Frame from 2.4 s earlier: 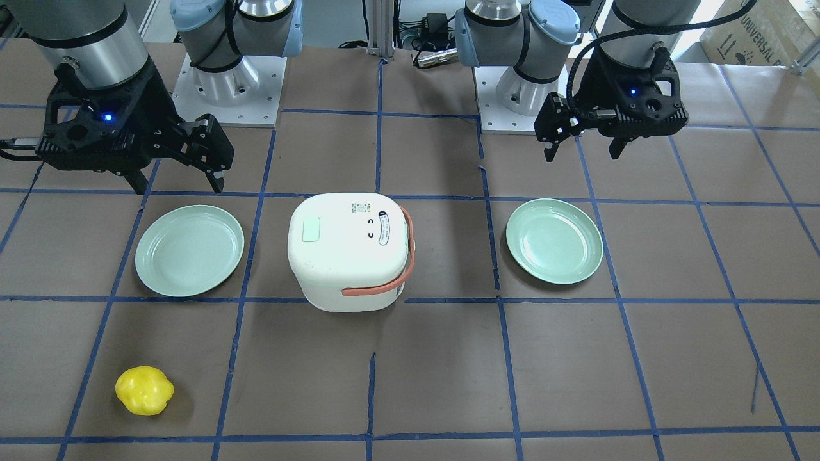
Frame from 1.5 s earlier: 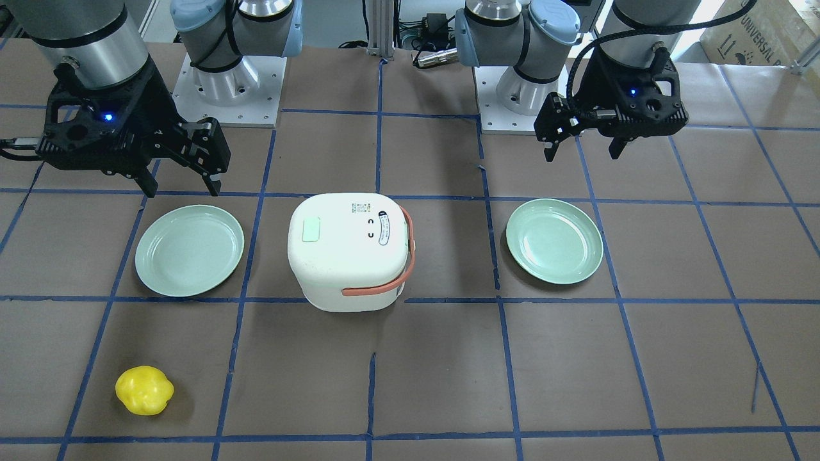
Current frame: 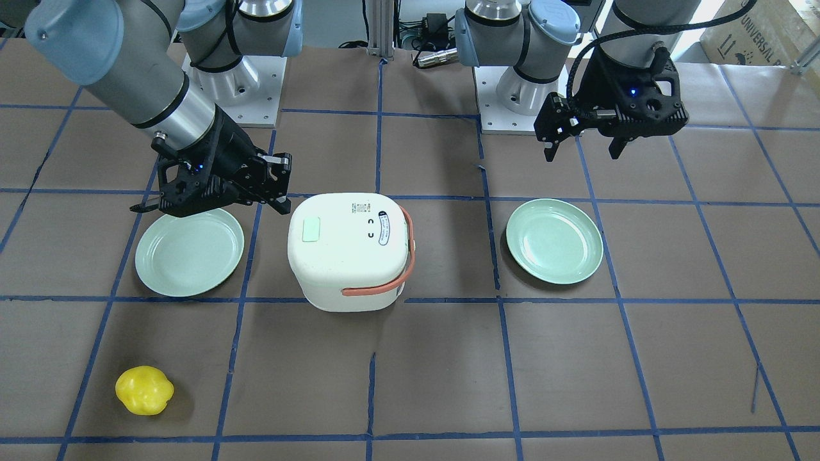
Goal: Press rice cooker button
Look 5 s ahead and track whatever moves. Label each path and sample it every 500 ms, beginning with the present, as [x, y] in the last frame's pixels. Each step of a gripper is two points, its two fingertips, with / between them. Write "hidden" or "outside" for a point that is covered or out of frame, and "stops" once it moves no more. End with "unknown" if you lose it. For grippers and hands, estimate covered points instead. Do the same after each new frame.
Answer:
robot's right gripper: [287, 207]/[287, 207] [301, 210]/[301, 210] [308, 209]/[308, 209] [309, 214]/[309, 214] [310, 222]/[310, 222] [313, 227]/[313, 227] stops

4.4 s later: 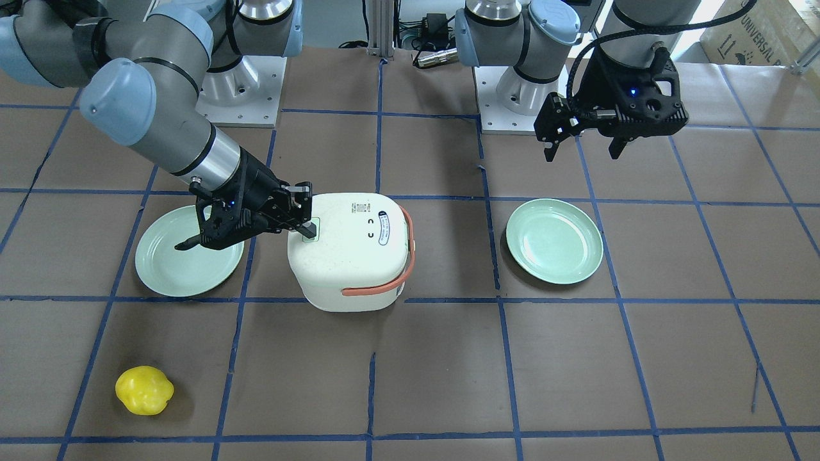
robot's right gripper: [313, 231]/[313, 231] [313, 231]/[313, 231] [313, 233]/[313, 234] [310, 228]/[308, 229] [295, 204]/[258, 216] [263, 176]/[200, 189] [234, 169]/[163, 176] [219, 176]/[144, 182] [205, 195]/[132, 197] [217, 198]/[143, 201] [223, 188]/[152, 191]

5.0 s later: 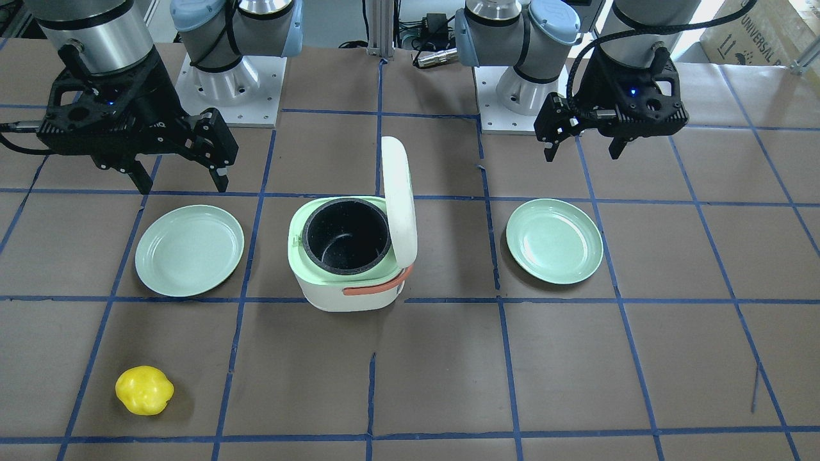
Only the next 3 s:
robot's right gripper: [223, 188]/[152, 192] [215, 184]/[146, 185] [214, 177]/[146, 176] stops

